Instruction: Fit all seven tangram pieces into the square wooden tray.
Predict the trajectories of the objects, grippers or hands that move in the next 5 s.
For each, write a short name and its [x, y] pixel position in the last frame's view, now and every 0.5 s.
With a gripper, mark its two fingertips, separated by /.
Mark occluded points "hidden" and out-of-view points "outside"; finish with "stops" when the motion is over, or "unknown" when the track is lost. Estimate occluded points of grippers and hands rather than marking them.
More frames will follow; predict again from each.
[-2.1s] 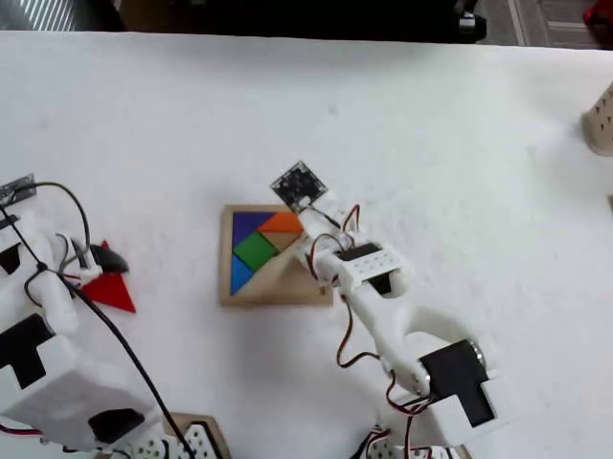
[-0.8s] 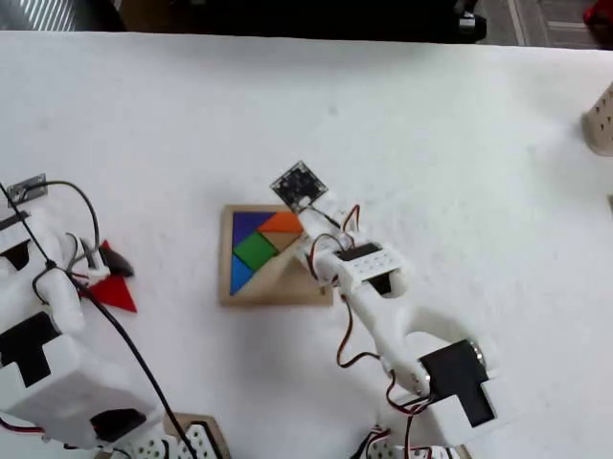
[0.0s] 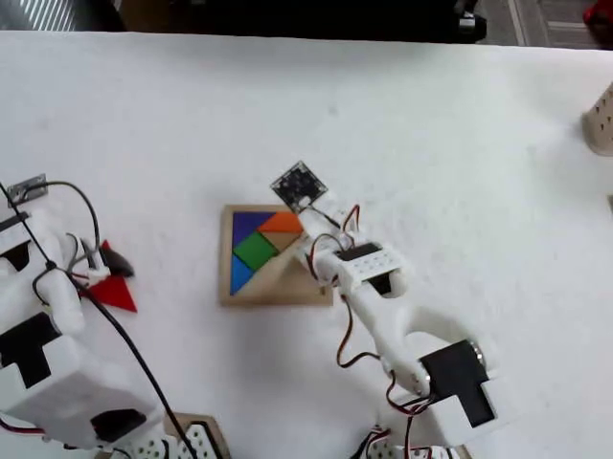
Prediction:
red triangle: [106, 281] [106, 281] [106, 279] [106, 278] [106, 276] [106, 274] [106, 272] [106, 270] [107, 268] [107, 268] [113, 281]
left gripper: [93, 277]/[134, 273] [93, 277]/[134, 273] [90, 276]/[127, 272] [88, 275]/[124, 270] [85, 264]/[112, 255] [84, 263]/[117, 256] [84, 264]/[127, 262] [84, 265]/[137, 268] [86, 263]/[134, 268] [88, 264]/[132, 269] [94, 272]/[134, 285]

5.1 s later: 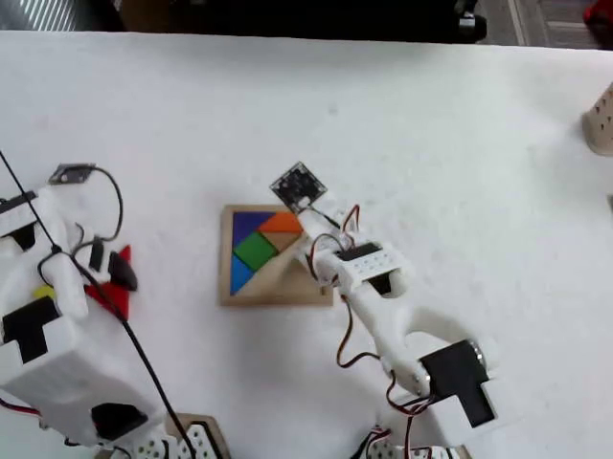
red triangle: [114, 284] [125, 292] [147, 273] [214, 244] [270, 266] [294, 274] stops
left gripper: [96, 273]/[135, 289] [107, 278]/[147, 296] [132, 261]/[170, 276] [198, 234]/[235, 251] [256, 250]/[292, 267] [272, 255]/[299, 271] [255, 277]/[268, 288] [264, 296]/[275, 307] [270, 291]/[282, 302] [265, 296]/[276, 307] [265, 296]/[276, 307]
right gripper: [308, 264]/[320, 257] [308, 264]/[320, 257] [319, 262]/[330, 255] [383, 249]/[397, 246] [384, 249]/[397, 246] [384, 249]/[397, 246] [384, 249]/[397, 246] [384, 249]/[397, 246] [385, 248]/[399, 245] [415, 255]/[428, 254] [457, 268]/[471, 270]

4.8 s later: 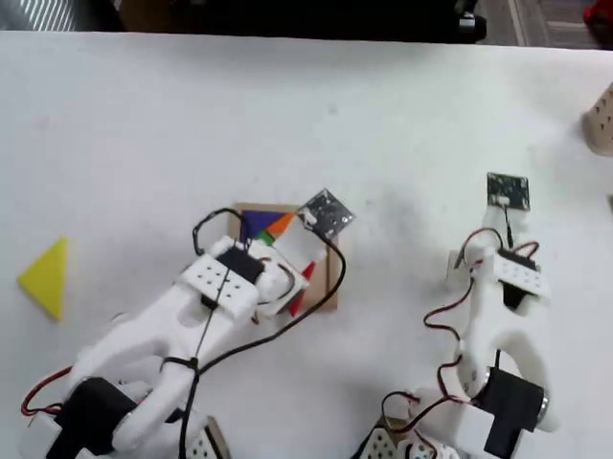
red triangle: [294, 274] [300, 269] [307, 264] [313, 256] [317, 249] stops
left gripper: [259, 299]/[270, 310] [275, 292]/[286, 302] [291, 285]/[302, 294] [303, 278]/[313, 287] [304, 274]/[315, 284] [269, 260]/[284, 268] [198, 236]/[217, 240] [114, 247]/[136, 248] [39, 271]/[70, 269] [29, 267]/[79, 265] [26, 267]/[86, 268]

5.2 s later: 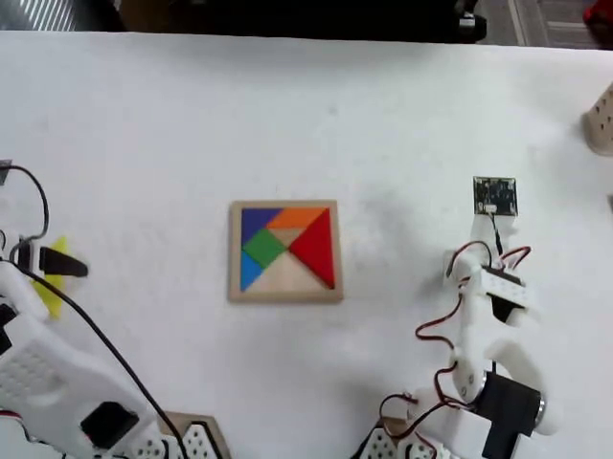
yellow triangle: [47, 278] [48, 277] [55, 281] [70, 294] [93, 304] [103, 306] stops
left gripper: [27, 269]/[88, 272] [29, 267]/[86, 270] [36, 269]/[80, 279] [51, 279]/[85, 295] [71, 289]/[102, 305] [82, 289]/[116, 305] [83, 288]/[127, 308] [83, 291]/[138, 313] [84, 295]/[144, 301] [84, 298]/[149, 301] [84, 299]/[154, 304]

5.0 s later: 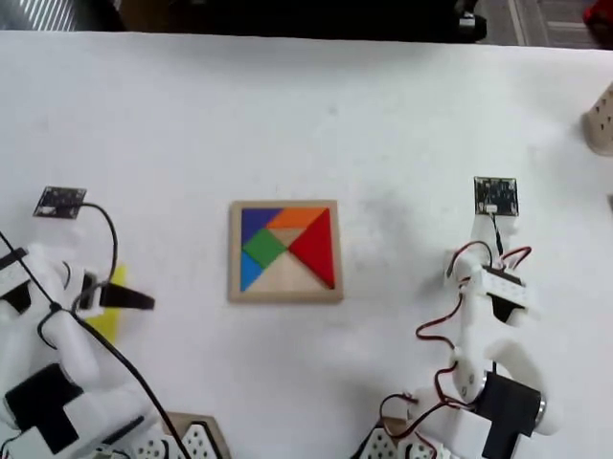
yellow triangle: [103, 306] [103, 306] [104, 307] [104, 308] [104, 314] [102, 324] [106, 287] [189, 256] [275, 257] [298, 267] [298, 267]
left gripper: [84, 299]/[154, 304] [83, 299]/[142, 308] [84, 299]/[135, 307] [85, 299]/[131, 308] [87, 303]/[129, 315] [87, 312]/[127, 326] [91, 275]/[129, 289] [178, 243]/[212, 264] [267, 240]/[295, 268] [243, 242]/[288, 258] [146, 234]/[222, 226]

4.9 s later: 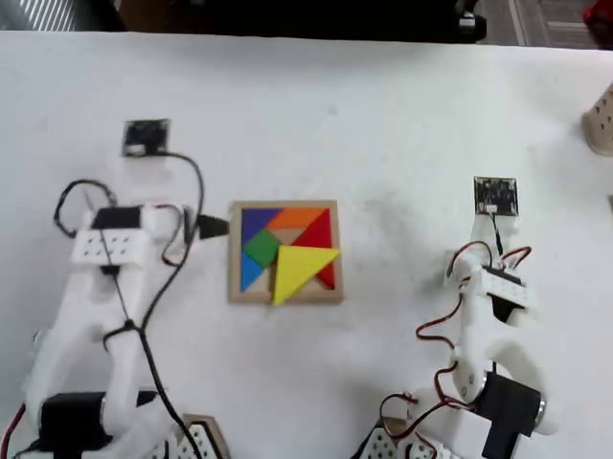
yellow triangle: [298, 267] [298, 267] [298, 267] [298, 267] [298, 267] [298, 267] [293, 256] [288, 252] [289, 253] [289, 253] [284, 260]
square wooden tray: [285, 251] [285, 251] [285, 251] [285, 251] [285, 251] [285, 251] [284, 238] stops
left gripper: [150, 233]/[229, 228] [126, 237]/[193, 219] [134, 236]/[156, 233] [134, 235]/[155, 232] [134, 235]/[155, 232] [150, 235]/[170, 233] stops
right gripper: [452, 267]/[466, 268] [440, 268]/[453, 268] [368, 269]/[380, 264] [333, 306]/[345, 298] [302, 301]/[312, 294] [298, 308]/[307, 299] [286, 292]/[296, 283] [272, 280]/[283, 272] [307, 254]/[319, 248] [314, 251]/[326, 246] [297, 266]/[308, 259]

